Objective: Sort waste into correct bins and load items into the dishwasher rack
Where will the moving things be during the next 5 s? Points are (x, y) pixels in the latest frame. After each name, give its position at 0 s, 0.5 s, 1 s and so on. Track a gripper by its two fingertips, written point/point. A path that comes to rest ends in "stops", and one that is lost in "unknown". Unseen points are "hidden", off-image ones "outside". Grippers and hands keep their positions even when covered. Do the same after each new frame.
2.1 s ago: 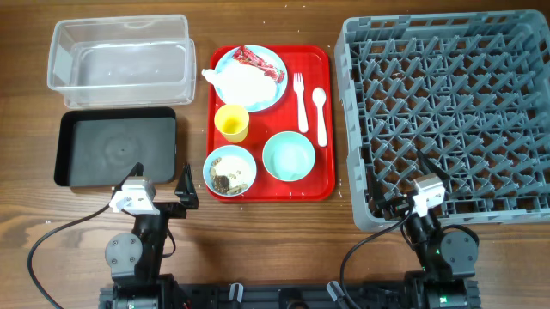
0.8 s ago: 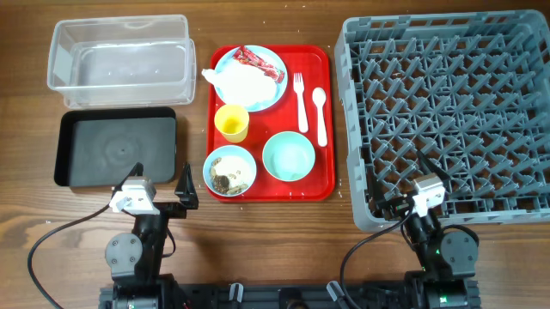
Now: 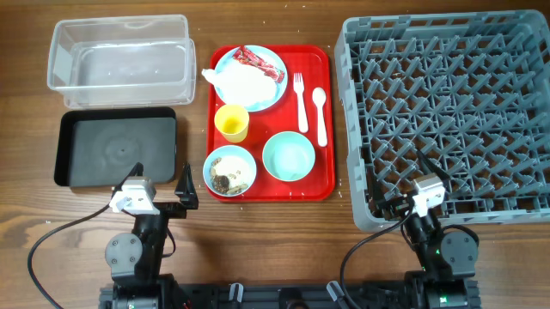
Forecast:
white crumpled napkin: (242, 84) (242, 84) (242, 84) (241, 79) (238, 62) (236, 44) (214, 30) (140, 25) (138, 59) (146, 62) (146, 62)
robot's left gripper: (141, 164)/(185, 163) (134, 142)/(180, 144) (179, 62)/(223, 60) (223, 55)/(263, 55) (233, 80)/(269, 78) (250, 79)/(250, 79) (234, 31)/(234, 31) (148, 25)/(148, 25) (145, 40)/(158, 34) (179, 30)/(214, 28) (230, 59)/(264, 67)

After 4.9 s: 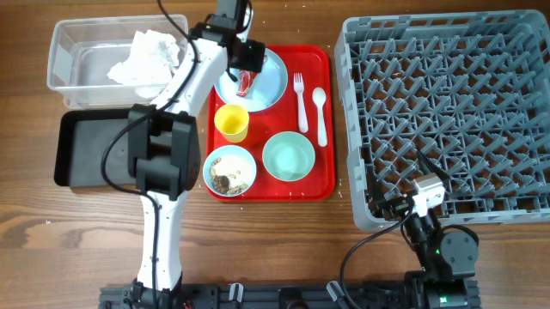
red wrapper: (250, 70) (248, 67) (222, 30) hidden hidden (153, 59) stops
light blue bowl: (229, 171) (229, 171) (229, 171) (229, 171) (229, 171) (229, 171) (229, 171) (226, 169) (231, 156) (186, 130) (130, 112)
rice and food scraps: (229, 174) (229, 174) (229, 174) (229, 174) (229, 174) (229, 174) (229, 174) (226, 172) (231, 160) (185, 133) (126, 118)
robot's left gripper: (226, 53)/(259, 60) (248, 72)/(251, 73) (193, 22)/(193, 22) (140, 48)/(172, 36) (203, 107)/(234, 97) (236, 159)/(259, 154) (243, 159)/(256, 156) (249, 162)/(249, 162) (254, 147)/(254, 147) (213, 110)/(213, 110) (128, 90)/(128, 90)

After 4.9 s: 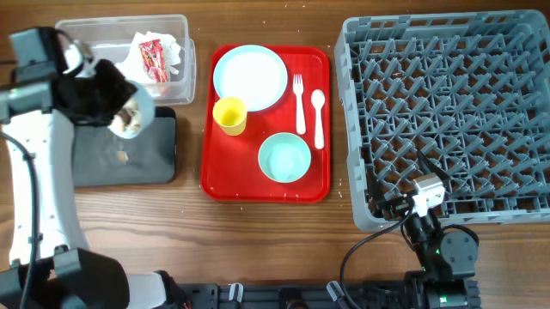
light blue bowl: (130, 110) (131, 118) (123, 128) (120, 116) (120, 107) (120, 104) (133, 104) (178, 133) (211, 151) (224, 155) (225, 156)
rice and food scraps: (126, 116) (125, 127) (117, 139) (110, 153) (116, 152) stops
robot's left gripper: (140, 89)/(140, 89) (132, 100)/(132, 100) (116, 112)/(116, 111) (107, 103)/(107, 103) (103, 98)/(103, 98) (103, 97)/(103, 97) (107, 87)/(107, 87) (183, 114)/(183, 114) (234, 142)/(234, 142) (249, 151)/(249, 151) (248, 150)/(248, 150)

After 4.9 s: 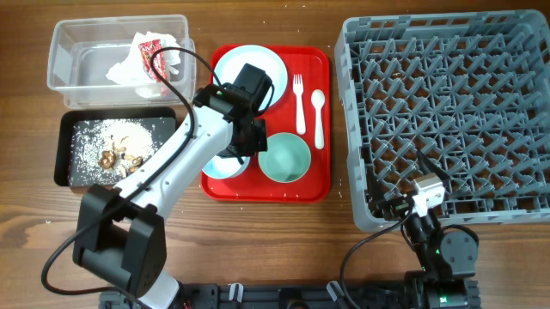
robot's left gripper: (248, 149)/(248, 149) (244, 156)/(249, 156) (244, 147)/(260, 146) (249, 116)/(277, 116) (250, 97)/(292, 102) (253, 74)/(297, 84) (252, 54)/(299, 67) (250, 61)/(296, 75) (244, 75)/(290, 89) stops

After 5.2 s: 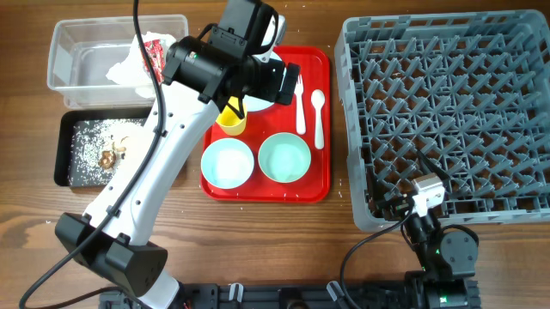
yellow cup: (230, 116) (230, 116) (230, 116) (230, 116) (230, 116) (230, 116) (230, 116) (231, 116) (238, 113) (249, 87) (258, 66)
robot's left gripper: (246, 70)/(292, 84) (249, 64)/(295, 79) (252, 72)/(294, 84) (233, 97)/(266, 99) (207, 90)/(237, 87) (221, 103)/(245, 104) (205, 99)/(229, 99) (211, 108)/(226, 107) (224, 113)/(224, 113) (237, 85)/(237, 85) (247, 72)/(247, 72)
robot's right gripper: (370, 167)/(416, 152) (370, 167)/(416, 152) (370, 167)/(416, 152) (372, 167)/(420, 151) (376, 166)/(423, 149) (373, 166)/(421, 151) (373, 165)/(420, 152) (373, 165)/(420, 152) (374, 165)/(419, 153) (383, 125)/(430, 119) (348, 76)/(368, 75)

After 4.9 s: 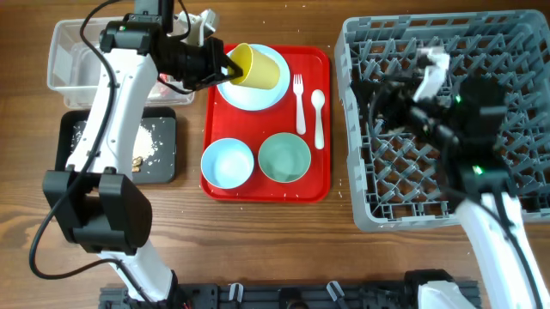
yellow cup: (254, 67) (272, 60) (284, 71) (296, 81) (300, 85) (323, 79) (350, 70) (376, 64) (379, 52) (380, 92) (383, 156)
robot's left gripper: (242, 73)/(242, 73) (261, 67)/(261, 67) (282, 79)/(282, 78) (289, 93)/(289, 92) (289, 99)/(289, 98) (292, 101)/(292, 101) (293, 106)/(296, 97) (286, 87)/(291, 81) (264, 83)/(276, 81) (247, 64)/(265, 65) (238, 58)/(259, 59)
robot's right gripper: (353, 81)/(380, 78) (327, 79)/(339, 63) (302, 87)/(316, 62) (303, 104)/(309, 70) (311, 107)/(311, 71) (307, 109)/(304, 79) (322, 102)/(320, 74) (380, 80)/(380, 64) (382, 54)/(384, 59) (385, 89)/(396, 101) (383, 171)/(410, 184)

